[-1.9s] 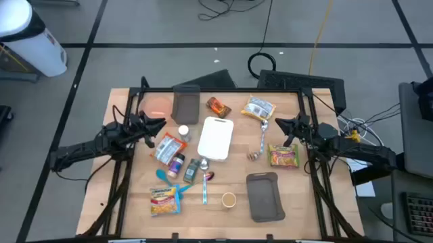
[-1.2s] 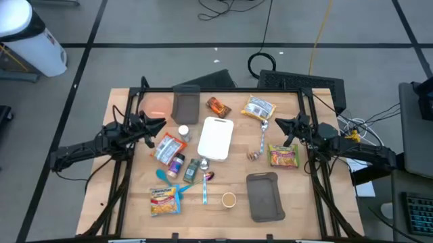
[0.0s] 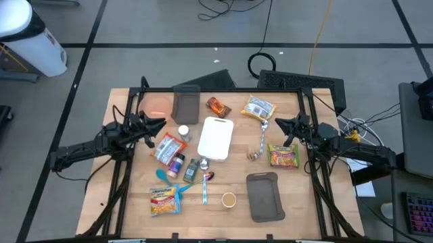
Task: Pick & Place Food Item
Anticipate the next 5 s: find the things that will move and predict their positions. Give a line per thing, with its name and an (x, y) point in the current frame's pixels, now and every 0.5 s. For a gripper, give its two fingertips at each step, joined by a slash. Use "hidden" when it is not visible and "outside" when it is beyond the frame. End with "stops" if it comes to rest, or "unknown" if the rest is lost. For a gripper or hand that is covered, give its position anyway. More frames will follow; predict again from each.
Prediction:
robot's left gripper: (166, 119)/(167, 122) (166, 119)/(167, 122) (166, 119)/(167, 122) (166, 119)/(167, 122) (158, 113)/(157, 114) (151, 105)/(149, 106) (147, 101)/(144, 103) (144, 92)/(141, 95) (170, 103)/(172, 107) (175, 99)/(180, 106) (179, 102)/(184, 110)
robot's right gripper: (274, 121)/(274, 121) (276, 118)/(276, 118) (262, 113)/(262, 113) (239, 107)/(239, 107) (238, 101)/(238, 101) (239, 100)/(239, 100) (242, 95)/(241, 93) (239, 99)/(238, 94) (225, 114)/(227, 105) (244, 103)/(251, 99) (259, 112)/(267, 111)

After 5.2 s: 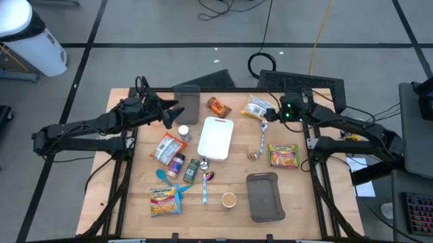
yellow ramen packet: (258, 109) (258, 109) (258, 109) (256, 108) (256, 106) (258, 100) (244, 98) (237, 105) (234, 115) (231, 126) (224, 129)
robot's left gripper: (180, 100)/(185, 107) (186, 94)/(191, 99) (187, 93)/(192, 98) (187, 92)/(191, 97) (186, 92)/(191, 96) (186, 92)/(191, 96) (187, 91)/(191, 97) (201, 82)/(203, 93) (220, 96)/(218, 106) (228, 108)/(224, 119) (228, 107)/(226, 117)
robot's right gripper: (264, 116)/(272, 116) (266, 117)/(272, 120) (265, 114)/(270, 117) (263, 112)/(267, 114) (266, 112)/(266, 112) (258, 96)/(258, 96) (249, 92)/(249, 92) (237, 105)/(237, 105) (232, 121)/(232, 121) stops

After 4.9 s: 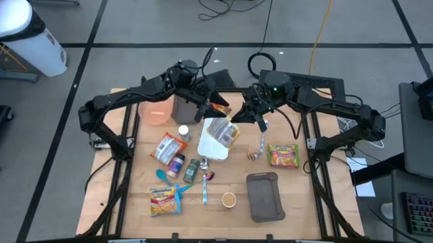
yellow ramen packet: (223, 130) (225, 127) (226, 124) (226, 116) (227, 108) (227, 104) stops
robot's left gripper: (229, 106)/(226, 116) (227, 111)/(226, 114) (227, 112)/(227, 112) (226, 109)/(226, 109) (228, 98)/(228, 98) (227, 93)/(227, 93) stops
robot's right gripper: (231, 121)/(231, 121) (230, 120)/(230, 120) (230, 120)/(230, 119) (231, 105)/(229, 100) (231, 100)/(230, 94) (231, 99)/(231, 93) (233, 102)/(234, 97) (233, 101)/(233, 97) stops

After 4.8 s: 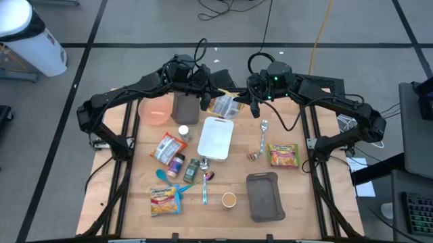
robot's left gripper: (225, 93)/(225, 93) (225, 93)/(225, 93) (225, 93)/(225, 93) (226, 90)/(226, 95) (223, 76)/(223, 85) (228, 83)/(228, 90) (224, 91)/(224, 97) (221, 96)/(221, 102) stops
robot's right gripper: (233, 99)/(233, 99) (234, 97)/(234, 97) (235, 96)/(235, 96) (235, 97)/(235, 97) (234, 98)/(234, 98) (228, 103)/(228, 103) (222, 105)/(222, 105) stops

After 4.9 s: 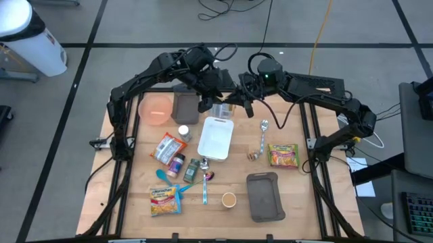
yellow ramen packet: (221, 107) (220, 107) (218, 106) (206, 96) (193, 86) (187, 83) (182, 91) (179, 104) (182, 100) (185, 95) (184, 91)
robot's left gripper: (222, 97)/(222, 103) (222, 98)/(222, 101) (222, 97)/(222, 98) (211, 83)/(211, 83) (192, 78)/(192, 78) (181, 70)/(181, 70) (180, 80)/(180, 80) (175, 95)/(175, 95) (180, 92)/(180, 92) (183, 82)/(183, 82) (181, 81)/(181, 81)
robot's right gripper: (223, 102)/(223, 102) (224, 102)/(224, 102) (223, 102)/(223, 101) (225, 90)/(225, 86) (227, 87)/(227, 82) (228, 90)/(228, 86) (227, 88)/(228, 84) (226, 91)/(226, 87) (224, 94)/(225, 89) (225, 98)/(227, 93) (225, 98)/(227, 93)

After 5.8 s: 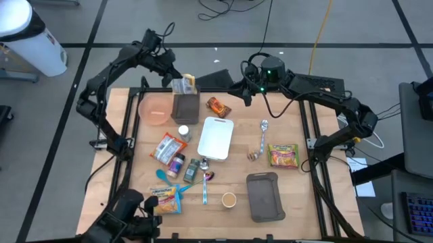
robot's left gripper: (182, 77)/(182, 77) (185, 78)/(185, 78) (186, 80)/(186, 80) (186, 81)/(186, 81) (187, 82)/(187, 82) (186, 82)/(187, 82) (185, 81)/(185, 82) (186, 75)/(188, 78) (182, 60)/(184, 61) (184, 97)/(185, 101) (199, 128)/(201, 132)
robot's right gripper: (228, 92)/(229, 88) (229, 89)/(231, 85) (229, 89)/(231, 85) (229, 89)/(231, 85) (229, 89)/(231, 85) (229, 88)/(231, 84) (229, 88)/(231, 84) (229, 88)/(231, 84) (230, 84)/(233, 80) (221, 89)/(224, 86) (226, 99)/(226, 98)

